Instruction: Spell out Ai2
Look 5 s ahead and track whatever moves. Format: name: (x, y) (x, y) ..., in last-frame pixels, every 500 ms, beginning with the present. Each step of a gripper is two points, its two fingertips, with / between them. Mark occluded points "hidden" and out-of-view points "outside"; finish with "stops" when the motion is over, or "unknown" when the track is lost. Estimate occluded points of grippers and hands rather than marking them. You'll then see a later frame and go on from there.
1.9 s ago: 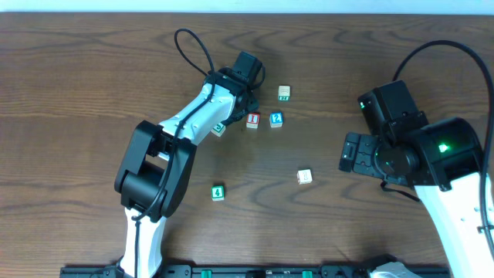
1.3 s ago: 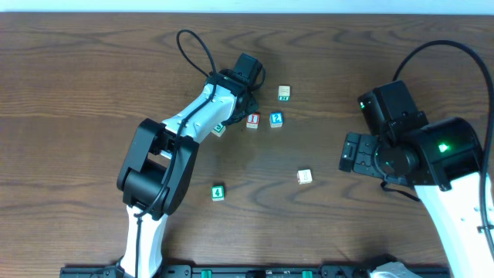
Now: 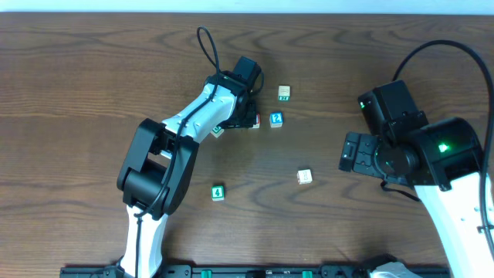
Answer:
robot's left gripper: (234, 122)/(246, 122) (227, 121)/(240, 121) (222, 115)/(235, 116) (220, 108)/(224, 109) (220, 115)/(224, 115) (223, 115)/(227, 115) (224, 115)/(230, 116) (223, 116)/(231, 116) stops

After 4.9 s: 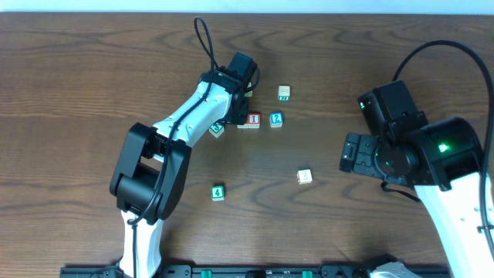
robot's left gripper: (220, 115)/(235, 117) (211, 123)/(228, 125) (180, 81)/(205, 80) (122, 102)/(173, 98) (118, 116)/(170, 113) (122, 114)/(173, 112) stops
robot's right gripper: (352, 158)/(401, 170) (351, 154)/(400, 166) (350, 133)/(398, 146) (324, 113)/(348, 117) (312, 119)/(323, 120) (304, 123)/(313, 124) (290, 122)/(300, 121) (288, 124)/(297, 123) (287, 117)/(297, 116) (284, 117)/(297, 116) (280, 116)/(296, 115)

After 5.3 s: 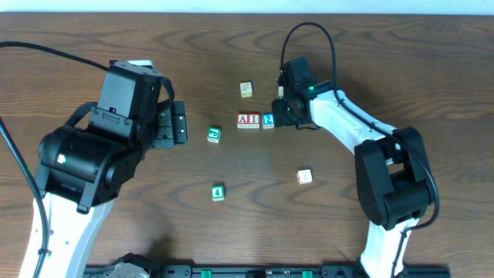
robot's left gripper: (125, 115)/(175, 113) (124, 118)/(174, 116) (155, 107)/(183, 107) (200, 118)/(217, 119) (211, 119)/(228, 121) (214, 118)/(231, 119) (214, 118)/(232, 119) (216, 117)/(234, 118) (216, 117)/(234, 117) (217, 117)/(235, 117) (196, 107)/(219, 107)
robot's right gripper: (275, 117)/(291, 116) (272, 116)/(298, 113) (322, 101)/(360, 108) (359, 123)/(404, 136) (370, 145)/(418, 159) stops

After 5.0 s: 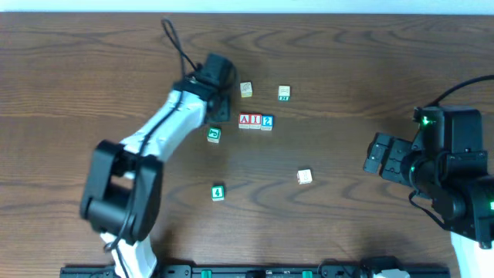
robot's left gripper: (196, 107)/(219, 107) (126, 62)/(177, 59) (65, 168)/(125, 173) (48, 250)/(109, 269) (101, 171)/(152, 178) (114, 144)/(160, 142) (125, 151)/(166, 147) (130, 166)/(167, 161) (126, 170)/(164, 163) (120, 170)/(158, 161) (94, 169)/(132, 153)
robot's right gripper: (371, 147)/(418, 161) (374, 128)/(422, 140) (396, 192)/(454, 189) (401, 276)/(466, 261) (363, 193)/(415, 180) (340, 168)/(381, 157) (340, 168)/(378, 164) (343, 167)/(382, 164) (344, 168)/(382, 167) (341, 167)/(380, 163) (340, 166)/(381, 161)

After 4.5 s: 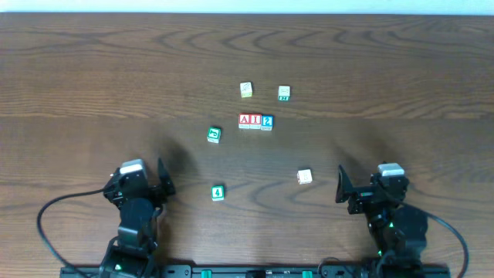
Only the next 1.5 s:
robot's left gripper: (120, 170)/(158, 161) (94, 169)/(132, 153) stops

